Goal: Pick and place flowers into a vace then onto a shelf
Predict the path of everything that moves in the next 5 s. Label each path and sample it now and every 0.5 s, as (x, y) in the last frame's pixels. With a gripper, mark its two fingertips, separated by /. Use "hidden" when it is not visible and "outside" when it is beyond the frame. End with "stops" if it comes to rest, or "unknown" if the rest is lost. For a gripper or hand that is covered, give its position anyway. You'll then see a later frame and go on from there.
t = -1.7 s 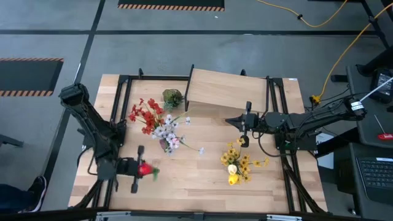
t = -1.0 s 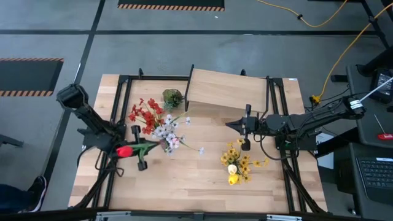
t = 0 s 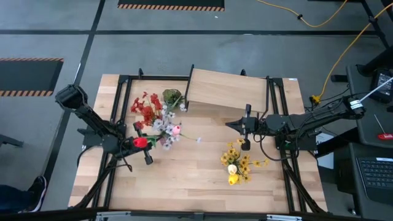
red rose with green stem: (148, 141) (149, 133) (151, 125) (149, 121) (148, 120) (149, 121) (151, 122) (153, 124) (153, 126) stops
purple vase with mixed flowers: (158, 120) (157, 115) (156, 110) (154, 108) (152, 107) (152, 109) (152, 111) stops
robot's left gripper: (163, 136)/(163, 136) (165, 136)/(165, 136) (161, 123)/(161, 123) (157, 119)/(157, 119) (157, 120)/(157, 121) (157, 121)/(157, 121) (159, 124)/(159, 124) (159, 126)/(161, 128) (155, 126)/(159, 131) (155, 126)/(159, 132) (155, 122)/(159, 126)

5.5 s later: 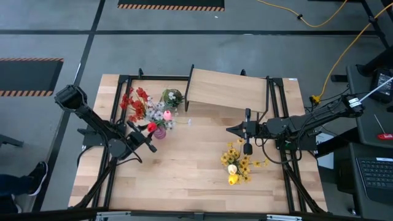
robot's left gripper: (156, 122)/(158, 125) (157, 123)/(157, 124) (156, 122)/(156, 122) (157, 124)/(157, 125) (157, 125)/(159, 129) (154, 128)/(158, 134) (156, 136)/(158, 143) (160, 157)/(160, 157) (163, 152)/(163, 152) (163, 151)/(163, 151) (162, 147)/(162, 147)
robot's right gripper: (226, 130)/(226, 130) (226, 130)/(226, 130) (226, 130)/(226, 130) (226, 130)/(226, 130) (226, 130)/(226, 130) (226, 131)/(226, 130) (226, 130)/(226, 130) (231, 129)/(231, 129) (243, 144)/(243, 144) (246, 158)/(246, 158) (244, 166)/(244, 166)

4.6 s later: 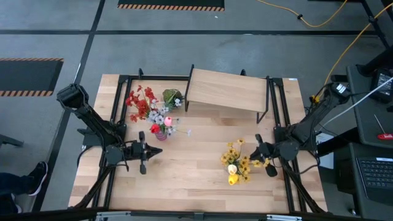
clear vase with yellow flowers: (238, 163) (238, 163) (238, 163) (238, 163) (238, 164) (237, 164) (237, 163) (237, 159) (242, 142) (247, 125) (252, 100)
robot's right gripper: (246, 160)/(246, 160) (244, 165)/(244, 165) (246, 164)/(245, 162) (246, 167)/(243, 158) (240, 171)/(238, 160) (232, 171)/(231, 161) (227, 169)/(227, 160) (227, 166)/(227, 161) (231, 152)/(231, 147) (236, 131)/(236, 126) (241, 102)/(243, 98)

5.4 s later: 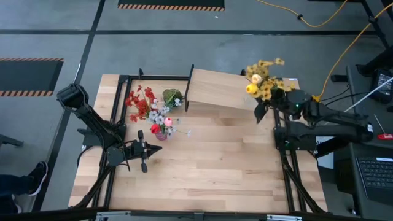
clear vase with yellow flowers: (261, 82) (260, 74) (258, 72) stops
robot's right gripper: (249, 90)/(252, 87) (250, 83)/(253, 80) (250, 82)/(253, 79) (248, 82)/(251, 80) (247, 82)/(250, 80) (245, 86)/(252, 80) (251, 90)/(258, 84) (254, 102)/(257, 96) (251, 115)/(251, 115) (244, 135)/(244, 135) (242, 137)/(242, 137)

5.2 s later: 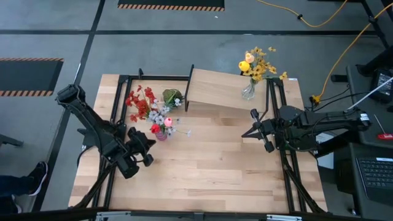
red rose with green stem: (157, 129) (157, 129) (157, 129) (157, 129) (159, 126) (158, 125) (167, 131) (175, 137) (182, 127) (188, 107) (198, 94)
purple vase with mixed flowers: (155, 114) (155, 114) (155, 114) (155, 113) (155, 112) (154, 111) (163, 115) (172, 119) (181, 108) (189, 87) (198, 76)
robot's left gripper: (156, 141)/(156, 142) (154, 137)/(157, 141) (153, 131)/(159, 138) (154, 125)/(161, 132) (156, 122)/(163, 128) (157, 122)/(163, 126) (160, 123)/(164, 126) (171, 128)/(174, 132) (191, 128)/(193, 133) (201, 102)/(203, 108) (200, 83)/(202, 87)

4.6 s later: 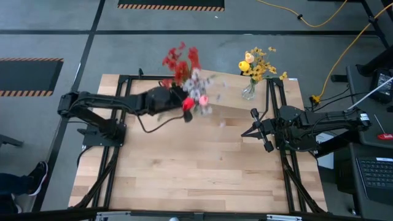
red rose with green stem: (189, 103) (201, 92) (210, 82) (208, 74) (208, 74) (213, 69) stops
purple vase with mixed flowers: (191, 83) (200, 74) (207, 66) (204, 60) stops
robot's left gripper: (200, 94)/(202, 99) (203, 84)/(206, 89) (211, 79)/(213, 83) (208, 74)/(210, 78) (207, 73)/(210, 78) (207, 73)/(211, 80) (206, 74)/(210, 81) (198, 72)/(202, 80) (193, 94)/(194, 97) (168, 111)/(168, 111) (156, 112)/(156, 112)
robot's right gripper: (241, 136)/(241, 136) (239, 131)/(239, 130) (238, 132)/(238, 131) (238, 132)/(238, 131) (238, 132)/(238, 131) (238, 132)/(238, 131) (238, 132)/(238, 131) (238, 132)/(238, 131) (238, 132)/(238, 131) (238, 131)/(237, 130) (238, 128)/(238, 128)

